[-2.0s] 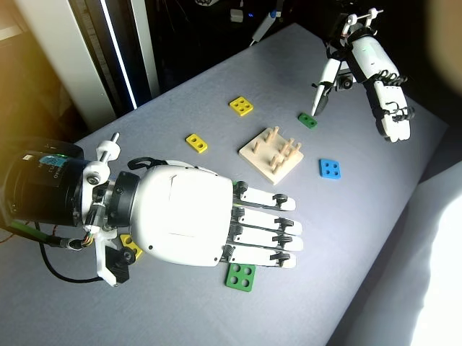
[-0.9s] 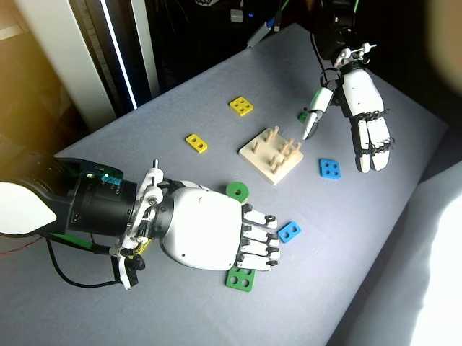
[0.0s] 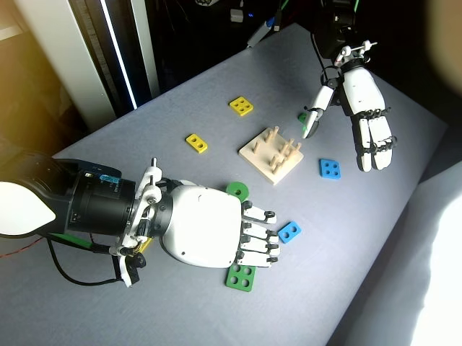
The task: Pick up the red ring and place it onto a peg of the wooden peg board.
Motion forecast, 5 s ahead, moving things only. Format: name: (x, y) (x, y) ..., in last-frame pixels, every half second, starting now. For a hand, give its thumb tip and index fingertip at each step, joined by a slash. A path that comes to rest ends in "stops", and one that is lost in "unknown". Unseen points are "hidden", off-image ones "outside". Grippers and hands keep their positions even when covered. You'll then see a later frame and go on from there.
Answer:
left robot hand: (227, 197)/(272, 219) (226, 190)/(267, 210) (222, 186)/(254, 200) (223, 185)/(253, 197) (230, 185)/(256, 192) (230, 186)/(255, 192) (230, 187)/(254, 192) (229, 195)/(252, 201) (229, 195)/(252, 200) (230, 193)/(252, 197) (231, 191)/(252, 195)
right robot hand: (304, 138)/(366, 170) (304, 138)/(366, 170) (305, 138)/(367, 170) (305, 136)/(370, 169) (308, 133)/(377, 165) stops

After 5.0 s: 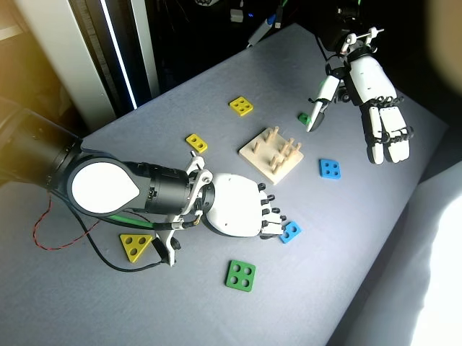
left robot hand: (231, 191)/(252, 195) (230, 192)/(250, 197) (230, 192)/(250, 196) (231, 191)/(250, 195) (232, 190)/(251, 192) (232, 190)/(251, 192) (230, 191)/(249, 194) (229, 190)/(249, 192) (232, 188)/(251, 191) (233, 187)/(253, 189) (231, 183)/(251, 185)

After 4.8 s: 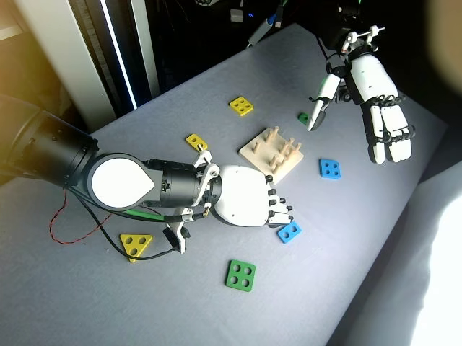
left robot hand: (234, 186)/(253, 188) (227, 178)/(247, 180) (237, 159)/(257, 159) (243, 144)/(263, 144) (250, 135)/(269, 133) (253, 135)/(273, 133) (256, 135)/(276, 133) (258, 134)/(277, 132) (257, 135)/(277, 133) (255, 136)/(274, 133) (249, 136)/(269, 133)

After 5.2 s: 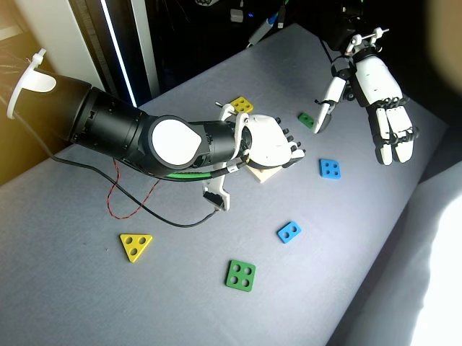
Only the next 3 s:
left robot hand: (247, 136)/(266, 133) (243, 137)/(264, 133) (239, 142)/(265, 140) (237, 144)/(265, 144) (233, 161)/(272, 172) (228, 157)/(300, 174) (231, 139)/(319, 150)
right robot hand: (315, 133)/(387, 164) (314, 133)/(385, 164) (315, 132)/(387, 162) (316, 131)/(388, 160) (312, 128)/(385, 157) (313, 116)/(386, 138) (331, 84)/(417, 79)

